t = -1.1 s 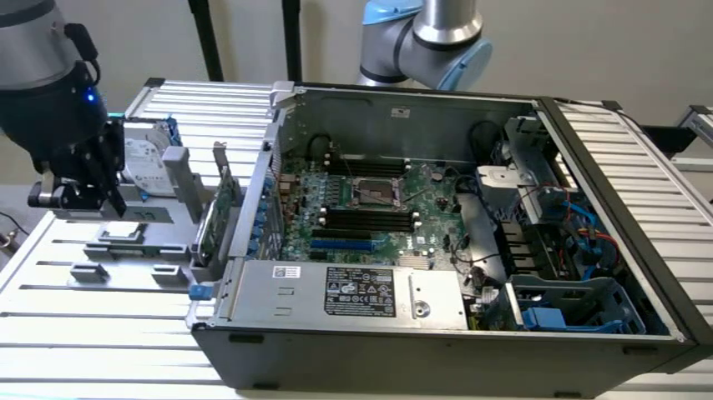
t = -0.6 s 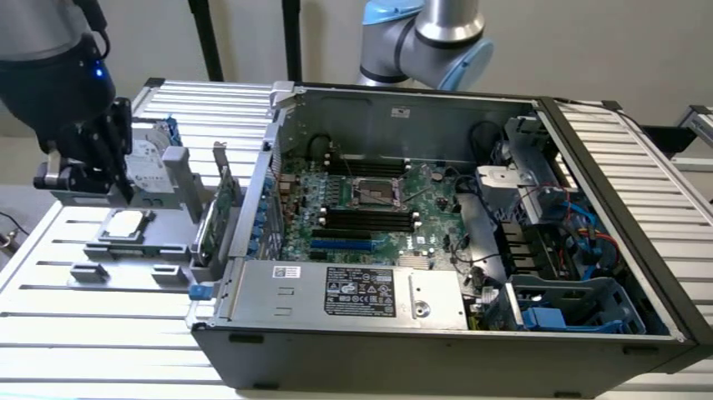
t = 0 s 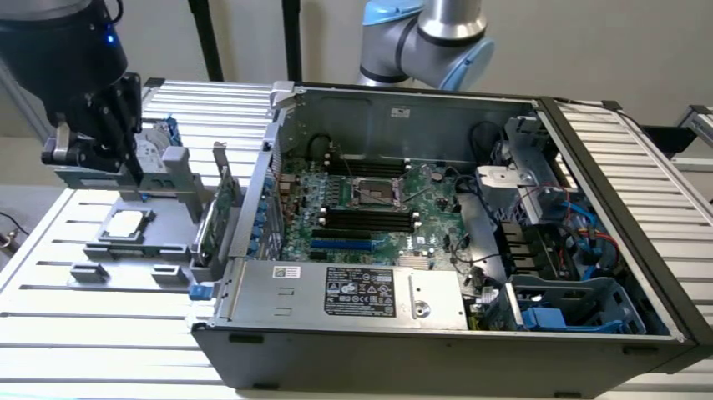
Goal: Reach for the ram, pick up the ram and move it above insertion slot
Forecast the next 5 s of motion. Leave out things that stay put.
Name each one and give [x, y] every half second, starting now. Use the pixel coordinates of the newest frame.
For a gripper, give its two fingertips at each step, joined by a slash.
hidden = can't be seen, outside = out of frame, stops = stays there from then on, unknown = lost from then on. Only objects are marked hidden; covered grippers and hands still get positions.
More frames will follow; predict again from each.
green RAM stick: [123, 181] [135, 167] [157, 164] [179, 165] [202, 166] [225, 166] [247, 165] [270, 165] [290, 161] [307, 155] [324, 149]
gripper: [135, 183]/[134, 185] [146, 167]/[145, 169] [166, 162]/[165, 164] [189, 162]/[189, 165] [213, 163]/[212, 165] [235, 164]/[235, 166] [258, 164]/[258, 166] [281, 164]/[280, 166] [302, 161]/[302, 163] [319, 155]/[319, 158] [335, 149]/[335, 151]

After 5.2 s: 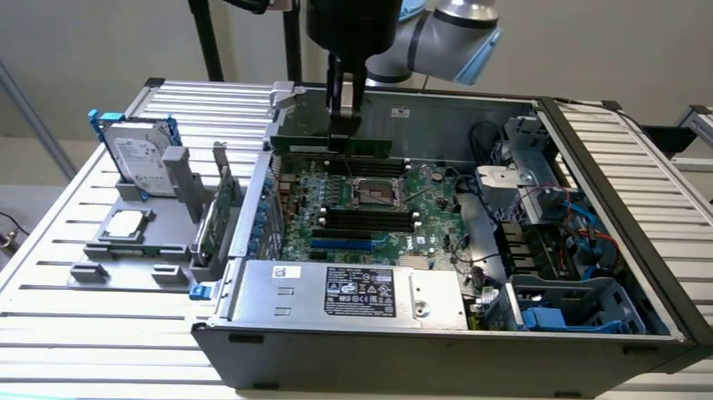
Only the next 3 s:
green RAM stick: [331, 147] [344, 140] [356, 134] [366, 129] [373, 123] [377, 122] [379, 121]
gripper: [340, 147]/[340, 149] [353, 141]/[353, 143] [365, 134]/[365, 136] [375, 128]/[375, 130] [381, 123]/[382, 125] [386, 122]/[386, 123] [388, 120]/[389, 122]

